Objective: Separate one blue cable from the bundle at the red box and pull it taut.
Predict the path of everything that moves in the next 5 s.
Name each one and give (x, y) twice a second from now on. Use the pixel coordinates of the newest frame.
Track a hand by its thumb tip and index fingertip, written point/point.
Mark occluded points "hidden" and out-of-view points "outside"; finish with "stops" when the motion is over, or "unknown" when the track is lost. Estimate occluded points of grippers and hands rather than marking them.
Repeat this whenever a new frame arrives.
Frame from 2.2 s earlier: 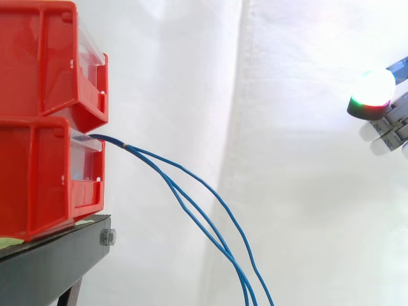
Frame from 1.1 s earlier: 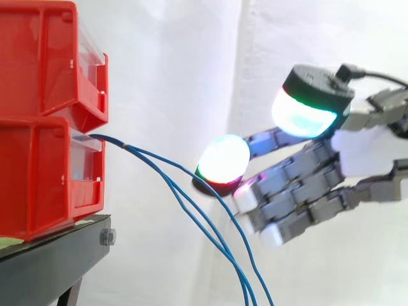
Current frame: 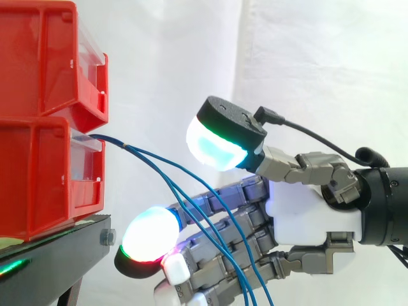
blue cable: (193, 203) (193, 203) (190, 203) (190, 204) (192, 203) (193, 203) (198, 200) (207, 194) (218, 185) (223, 182) (222, 176)
blue cable with small tag: (185, 207) (185, 207) (181, 208) (180, 208) (182, 207) (184, 207) (187, 206) (196, 200) (208, 190) (214, 185) (217, 178)
blue cable: (209, 188) (209, 188) (208, 188) (208, 189) (209, 188) (210, 188) (212, 187) (217, 183) (223, 177) (227, 177) (229, 177)
five-fingered robot hand: (204, 148)/(147, 236) (197, 113)/(133, 197) (187, 108)/(123, 187) (182, 119)/(122, 193) (180, 134)/(127, 200) (179, 149)/(132, 208) (177, 130)/(132, 191) (175, 114)/(133, 176) (172, 105)/(136, 166) (170, 125)/(139, 161) (171, 119)/(140, 151)

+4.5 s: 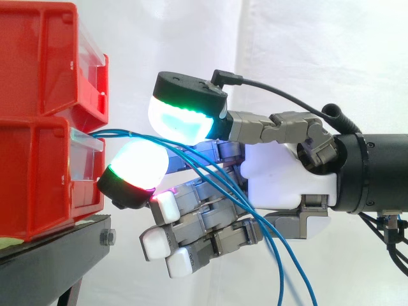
blue cable: (223, 182) (222, 176) (224, 173) (229, 173) (233, 173) (228, 175) (231, 175) (231, 172) (233, 171) (235, 170) (237, 169)
blue cable with small tag: (214, 185) (217, 178) (219, 176) (220, 178) (221, 180) (222, 173) (211, 185) (224, 177) stops
blue cable: (227, 177) (229, 177) (232, 176) (236, 173) (240, 171) (233, 175) (236, 173) (238, 167) (241, 166) (243, 165) (245, 165)
five-fingered robot hand: (170, 125)/(139, 161) (171, 119)/(140, 151) (175, 119)/(144, 147) (180, 124)/(149, 148) (185, 129)/(154, 149) (173, 116)/(158, 148) (184, 134)/(159, 148) (178, 115)/(159, 149) (183, 121)/(162, 149) (187, 127)/(164, 149) (185, 130)/(165, 149)

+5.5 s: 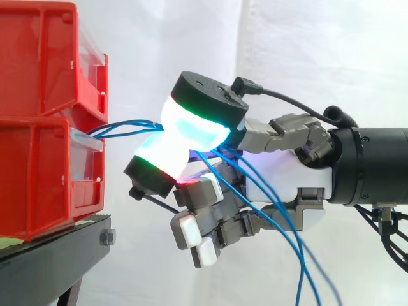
blue cable: (238, 168) (234, 171) (233, 173) (236, 173) (238, 174) (239, 175) (237, 176) (230, 177) stops
blue cable with small tag: (221, 178) (224, 177) (219, 180) (213, 182) (220, 180) (214, 185) (212, 188) (214, 187) (215, 189) (217, 191) (220, 188)
blue cable: (247, 165) (241, 169) (243, 171) (249, 169) (246, 169) (248, 170) (246, 172) (236, 175) (235, 177) (241, 177) (236, 176)
five-fingered robot hand: (182, 131)/(166, 150) (177, 121)/(163, 149) (180, 125)/(163, 149) (185, 127)/(165, 150) (178, 112)/(167, 152) (182, 126)/(170, 155) (184, 134)/(171, 156) (181, 132)/(170, 157) (188, 142)/(172, 159) (192, 142)/(173, 163) (179, 125)/(171, 163)

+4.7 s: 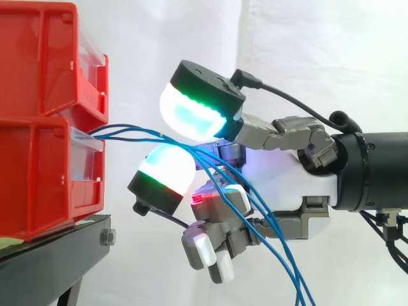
blue cable: (231, 180) (231, 180) (228, 180) (228, 181) (232, 180) (229, 181) (224, 186) (230, 191) (227, 188) (228, 185) (232, 181)
blue cable with small tag: (219, 189) (221, 187) (220, 188) (219, 191) (221, 190) (216, 191) (211, 197) (212, 201) (213, 198) (214, 196) (220, 194)
blue cable: (238, 175) (235, 177) (231, 179) (233, 179) (239, 177) (234, 178) (226, 185) (228, 192) (224, 190) (225, 187) (229, 184)
five-fingered robot hand: (180, 119)/(170, 163) (178, 129)/(172, 164) (180, 135)/(174, 165) (188, 142)/(175, 166) (193, 143)/(175, 165) (183, 133)/(171, 167) (184, 147)/(169, 171) (199, 172)/(173, 177) (188, 159)/(173, 176) (187, 153)/(176, 174) (186, 140)/(177, 171)

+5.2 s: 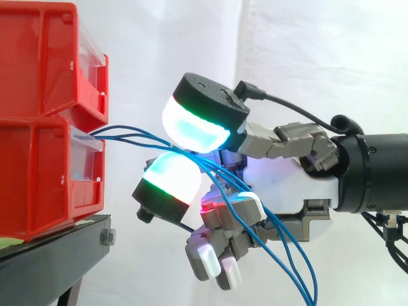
blue cable with small tag: (222, 193) (226, 191) (229, 189) (230, 190) (234, 185) (226, 189) (227, 190) (222, 191) (217, 194) (190, 199) (155, 205)
blue cable: (230, 182) (233, 181) (237, 180) (238, 182) (238, 179) (233, 180) (233, 181) (233, 183) (230, 188) (220, 195) (200, 205)
five-fingered robot hand: (184, 131)/(176, 170) (183, 134)/(179, 168) (183, 136)/(183, 167) (202, 162)/(187, 166) (199, 152)/(184, 165) (180, 125)/(177, 166) (176, 136)/(177, 168) (182, 139)/(180, 169) (189, 148)/(182, 170) (196, 153)/(180, 169) (192, 142)/(176, 168)

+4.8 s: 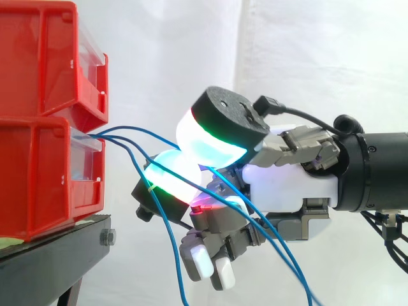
blue cable: (229, 184) (228, 184) (227, 185) (224, 183) (226, 183) (235, 176) (245, 168) (250, 164) (249, 163) (246, 165) (242, 173)
blue cable with small tag: (157, 203) (152, 208) (149, 208) (150, 208) (150, 208) (147, 208) stops
blue cable: (220, 199) (171, 214) (164, 214) (163, 215) (162, 216) (159, 216) (157, 216) (155, 216) (154, 218) stops
five-fingered robot hand: (198, 145)/(177, 168) (184, 136)/(175, 168) (179, 129)/(172, 169) (176, 136)/(171, 168) (174, 124)/(168, 166) (174, 121)/(169, 158) (175, 118)/(170, 151) (176, 117)/(172, 147) (180, 120)/(176, 148) (183, 125)/(180, 153) (185, 135)/(183, 164)

